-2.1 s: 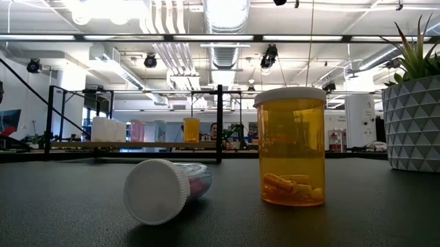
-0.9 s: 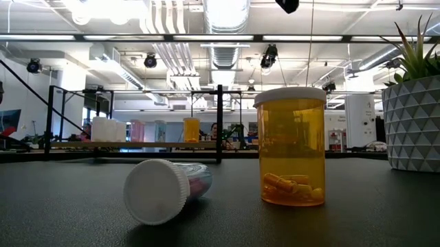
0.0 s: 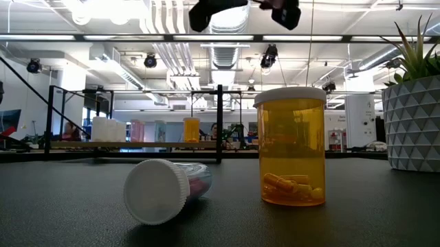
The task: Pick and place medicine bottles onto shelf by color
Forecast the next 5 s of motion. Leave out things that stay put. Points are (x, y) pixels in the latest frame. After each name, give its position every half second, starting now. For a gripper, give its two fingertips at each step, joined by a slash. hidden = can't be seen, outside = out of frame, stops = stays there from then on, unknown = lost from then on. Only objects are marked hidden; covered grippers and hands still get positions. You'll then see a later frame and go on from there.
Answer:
pink pill bottle: (269, 1) (267, 3) (265, 4) (263, 5) (262, 5) (262, 5) (262, 5) (262, 5) (259, 5) (246, 32) (185, 71)
left gripper: (248, 3)/(246, 0) (248, 6)/(247, 0) (248, 9)/(248, 0) (248, 11)/(249, 0) (248, 9)/(250, 0) (249, 8)/(251, 0) (249, 6)/(252, 0) (250, 5)/(253, 0) (250, 4)/(254, 0) (237, 29)/(243, 18) (178, 65)/(187, 59)
right gripper: (260, 8)/(263, 0) (258, 10)/(260, 0) (255, 13)/(258, 1) (253, 16)/(256, 1) (251, 15)/(254, 1) (249, 14)/(252, 0) (248, 14)/(251, 0) (248, 15)/(250, 1) (264, 14)/(267, 0) outside outside

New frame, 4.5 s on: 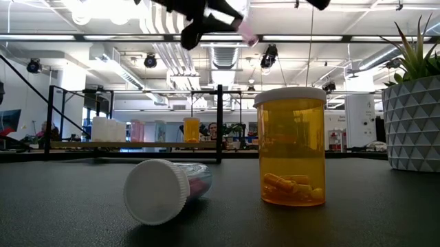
pink pill bottle: (246, 32) (185, 71) (134, 106) (131, 125) (130, 129) stops
left gripper: (237, 29)/(243, 18) (178, 65)/(187, 59) (129, 98)/(141, 97) (125, 116)/(136, 116) (125, 120)/(137, 122) (122, 121)/(134, 122) (121, 122)/(133, 123) (120, 123)/(133, 123) (123, 117)/(135, 116) (125, 108)/(137, 105) (156, 71)/(164, 62)

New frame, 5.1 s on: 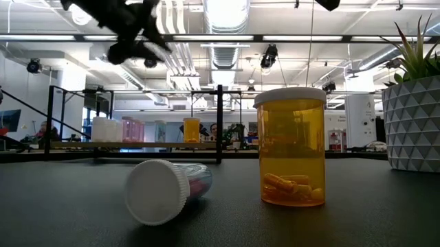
amber pill bottle with white cap: (291, 146) (291, 146) (291, 146) (291, 146) (291, 146) (291, 146) (291, 146) (294, 146) (295, 146) (256, 134) (211, 124)
left gripper: (164, 62)/(171, 52) (181, 30)/(184, 15) (182, 15)/(179, 0) outside outside outside outside outside outside outside outside
right gripper: outside outside outside outside outside outside (255, 98)/(333, 81) (263, 114)/(331, 108) (275, 122)/(327, 121) (249, 114)/(263, 119) (221, 113)/(207, 113)

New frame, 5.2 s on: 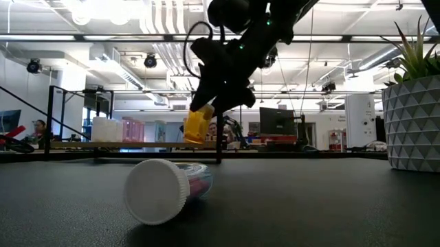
amber pill bottle with white cap: (198, 123) (200, 131) (202, 138) (204, 146) (204, 148) (204, 148) (204, 148) (204, 148) (204, 148) (204, 148) (199, 138)
left gripper: outside outside outside outside outside outside outside (204, 112)/(215, 113) (199, 126)/(216, 128) (196, 136)/(217, 139) (190, 128)/(211, 130)
right gripper: (214, 115)/(192, 110) (216, 122)/(194, 120) (217, 130)/(194, 130) (218, 137)/(194, 135) (217, 126)/(198, 124) (239, 97)/(230, 101) (262, 68)/(263, 77) (278, 53)/(285, 65) (287, 59)/(295, 70) (294, 64)/(302, 73) (294, 64)/(302, 73)

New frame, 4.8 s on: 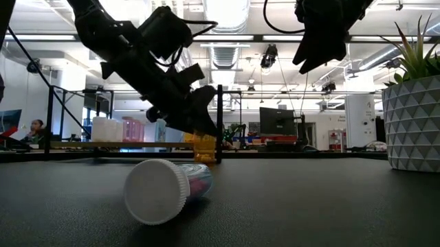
amber pill bottle with white cap: (205, 145) (189, 127) stops
left gripper: (195, 134)/(218, 137) (181, 120)/(201, 121) (174, 120)/(193, 121) (175, 121)/(194, 121) (177, 120)/(196, 121) (179, 120)/(197, 121) (179, 120)/(198, 121) (179, 117)/(198, 118) (188, 81)/(197, 76) (196, 45)/(197, 34) (203, 16)/(196, 0)
right gripper: (294, 64)/(302, 73) (294, 64)/(302, 73) (294, 64)/(301, 73) (294, 65)/(301, 73) (294, 65)/(301, 73) (294, 65)/(300, 73) (294, 65)/(300, 73) (294, 65)/(300, 73) (276, 47)/(282, 47) (258, 28)/(264, 21) (243, 14)/(249, 0)

